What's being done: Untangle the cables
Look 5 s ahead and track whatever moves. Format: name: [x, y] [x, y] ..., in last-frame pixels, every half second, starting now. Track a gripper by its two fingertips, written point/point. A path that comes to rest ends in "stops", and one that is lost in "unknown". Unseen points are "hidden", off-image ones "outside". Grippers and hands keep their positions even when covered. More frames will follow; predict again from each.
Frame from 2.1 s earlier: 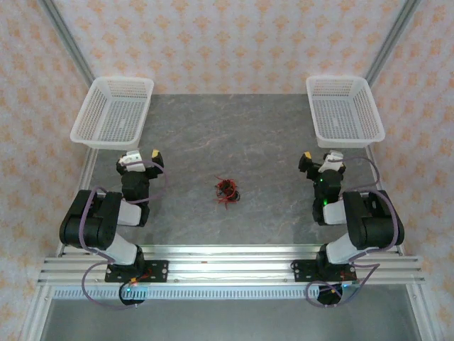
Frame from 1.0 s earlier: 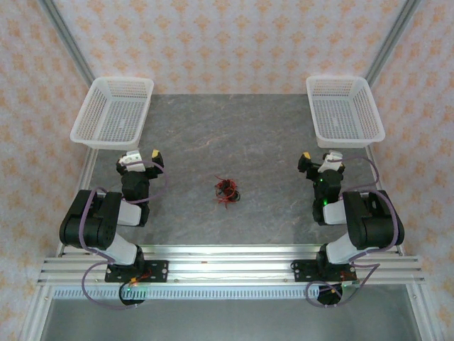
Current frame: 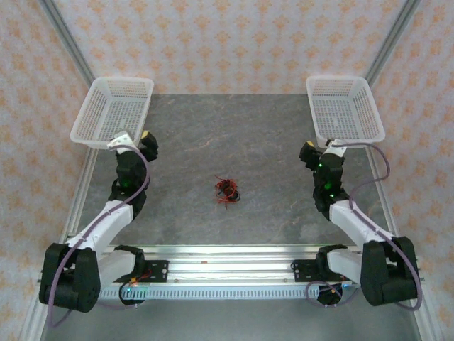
red and black cable bundle: [227, 190] [227, 190] [227, 190] [228, 190] [234, 188] [240, 185] [240, 181] [242, 174] [242, 175] [240, 168] [233, 152]
robot's left gripper: [128, 140]/[145, 132] [190, 149]/[214, 150] [213, 180]/[237, 188] [214, 184]/[236, 190] [226, 186]/[226, 186] [231, 187]/[231, 187] [231, 186]/[231, 186] [237, 181]/[238, 182] [235, 182]/[236, 182] [235, 176]/[235, 176] [224, 159]/[225, 159]
robot's right gripper: [311, 143]/[331, 151] [295, 157]/[312, 164] [285, 172]/[305, 181] [285, 174]/[304, 183] [283, 176]/[300, 184] [256, 184]/[271, 188] [241, 185]/[256, 187] [249, 175]/[251, 174] [250, 181]/[250, 178] [246, 173]/[253, 163] [256, 151]/[273, 148]

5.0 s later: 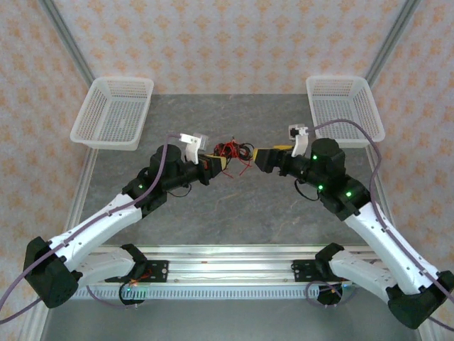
red and black cable bundle: [233, 152] [231, 151] [227, 151] [221, 155] [223, 160] [223, 166] [225, 167] [230, 170] [241, 180] [243, 174] [244, 173]
robot's left gripper: [224, 159]/[224, 159] [222, 158]/[223, 158] [222, 158]/[222, 158] [219, 164]/[220, 164] [222, 167]/[223, 167] [221, 168]/[221, 169] [213, 167]/[213, 167] [205, 157]/[216, 160] [216, 157]/[234, 164] [232, 171]/[246, 179] [241, 173]/[242, 173]
robot's right gripper: [255, 151]/[273, 149] [228, 155]/[242, 154] [226, 151]/[239, 150] [220, 149]/[230, 148] [224, 153]/[232, 151] [232, 161]/[232, 160] [239, 161]/[239, 161] [253, 165]/[253, 165] [255, 166]/[255, 166] [252, 159]/[252, 159] [251, 159]/[252, 159]

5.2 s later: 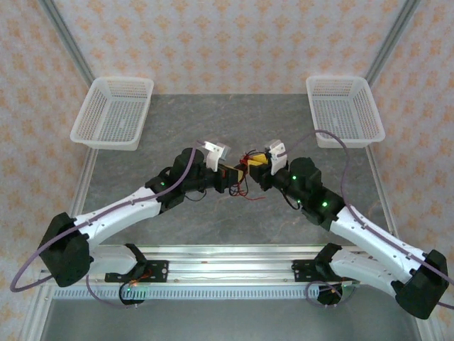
red and black cable bundle: [244, 172] [242, 167] [240, 162] [236, 160] [234, 157] [231, 158] [228, 164] [226, 166] [228, 162] [226, 167] [225, 160]
robot's left gripper: [240, 172]/[241, 172] [234, 167]/[235, 167] [234, 165]/[235, 165] [230, 164]/[230, 164] [230, 163]/[231, 163] [227, 164]/[228, 164] [227, 167]/[227, 167] [218, 172]/[219, 173] [222, 166]/[223, 167] [222, 173]/[223, 173] [214, 169]/[216, 170]
robot's right gripper: [249, 161]/[254, 158] [243, 167]/[253, 158] [240, 163]/[248, 156] [241, 157]/[247, 152] [241, 151]/[245, 148] [239, 144]/[249, 139] [244, 142]/[246, 141] [252, 149]/[264, 141] [235, 160]/[250, 144] [232, 160]/[243, 145] [229, 166]/[235, 157]

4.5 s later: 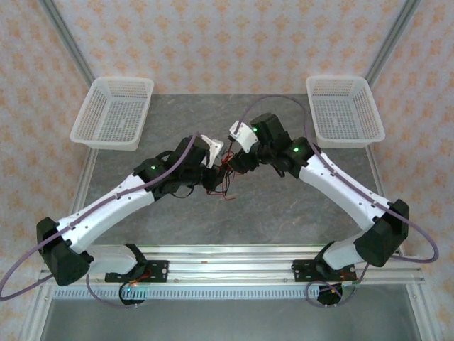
red and black cable bundle: [226, 167] [225, 160] [224, 158] [219, 160] [224, 168] [226, 171] [222, 179] [221, 183] [234, 157] [244, 136] [242, 136]
robot's left gripper: [222, 173]/[223, 173] [214, 169]/[216, 170] [209, 168]/[210, 169] [202, 163]/[203, 164] [208, 169]/[209, 170] [213, 172]/[214, 173] [215, 177]/[216, 178] [208, 167]/[217, 178] [199, 145]/[227, 159] [221, 144]/[240, 142] [234, 137]/[246, 129]
robot's right gripper: [232, 160]/[243, 146] [230, 166]/[235, 157] [233, 161]/[234, 160] [241, 153]/[244, 151] [233, 143]/[244, 136] [225, 169]/[234, 158] [225, 176]/[232, 163] [229, 172]/[229, 171] [254, 153]/[255, 152] [265, 137]/[266, 137] [256, 138]/[257, 138]

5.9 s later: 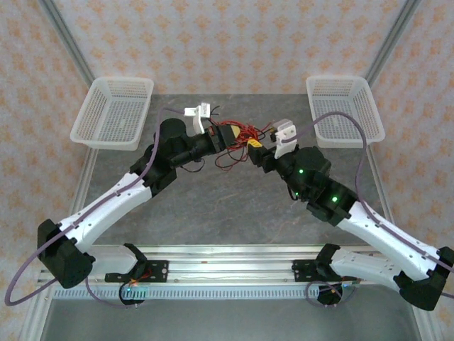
red and black cable bundle: [238, 137] [227, 146] [224, 149] [224, 150] [222, 151] [220, 152] [220, 154] [221, 156] [230, 165] [230, 174] [222, 181]
robot's left gripper: [237, 129]/[237, 129] [233, 141]/[234, 141] [230, 142]/[231, 142] [225, 144]/[226, 144] [218, 140]/[219, 141] [221, 142]/[222, 143] [220, 141]/[222, 142] [216, 144]/[217, 144] [227, 150]/[228, 150] [231, 164]/[232, 164] [194, 163]/[215, 162]
robot's right gripper: [252, 138]/[270, 130] [242, 143]/[263, 134] [244, 145]/[256, 141] [244, 148]/[251, 146] [253, 166]/[269, 157] [241, 137]/[258, 135] [242, 152]/[248, 152] [251, 160]/[265, 160] [268, 154]/[288, 152] [274, 161]/[294, 161] [271, 165]/[290, 166]

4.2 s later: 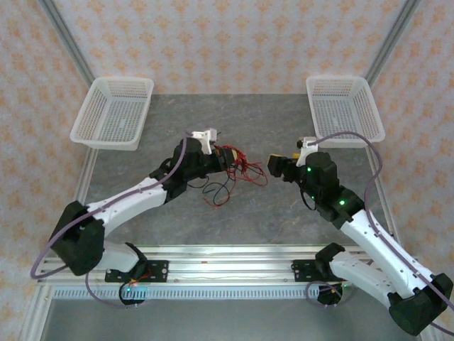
red and black cable bundle: [235, 170] [227, 177] [218, 182] [214, 180] [211, 180] [216, 176] [241, 176] [252, 173] [246, 169] [242, 167] [242, 167]
robot's left gripper: [234, 153]/[235, 153] [215, 165]/[223, 165] [186, 160]/[211, 159] [170, 168]/[192, 163] [160, 179]/[179, 170] [170, 182]/[188, 174] [199, 187]/[219, 183] [210, 174]/[228, 171] [189, 161]/[209, 156] [189, 164]/[208, 160] [188, 166]/[207, 162]
robot's right gripper: [273, 156]/[293, 156] [273, 164]/[293, 164] [267, 167]/[285, 167] [229, 169]/[243, 161] [220, 178]/[229, 170] [227, 175]/[227, 174] [251, 170]/[251, 170] [260, 173]/[261, 173] [244, 156]/[251, 157] [254, 161]/[260, 160] [239, 159]/[245, 158]

